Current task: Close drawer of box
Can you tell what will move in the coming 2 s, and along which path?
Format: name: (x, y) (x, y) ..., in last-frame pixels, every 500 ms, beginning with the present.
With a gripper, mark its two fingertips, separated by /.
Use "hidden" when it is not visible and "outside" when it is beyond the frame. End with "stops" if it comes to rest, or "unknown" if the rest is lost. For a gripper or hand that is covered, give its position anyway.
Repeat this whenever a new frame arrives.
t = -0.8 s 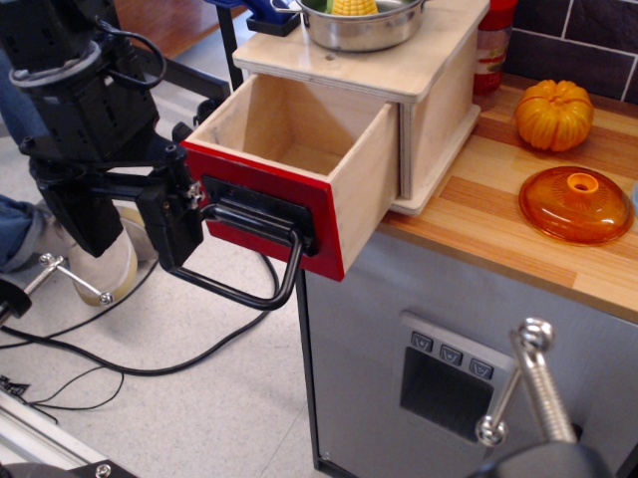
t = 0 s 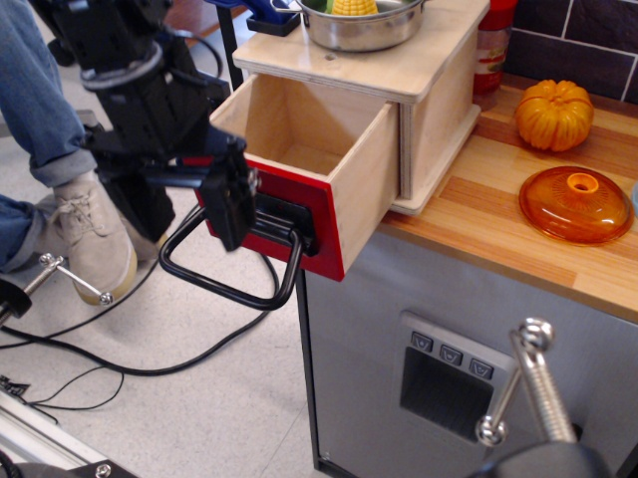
wooden drawer with red front and black handle: (302, 171) (305, 169) (327, 144) (348, 120) (359, 108)
black robot gripper: (155, 238)/(233, 248) (191, 215)/(266, 224) (223, 183)/(294, 194) (243, 147)/(312, 159) (251, 125)/(319, 138)

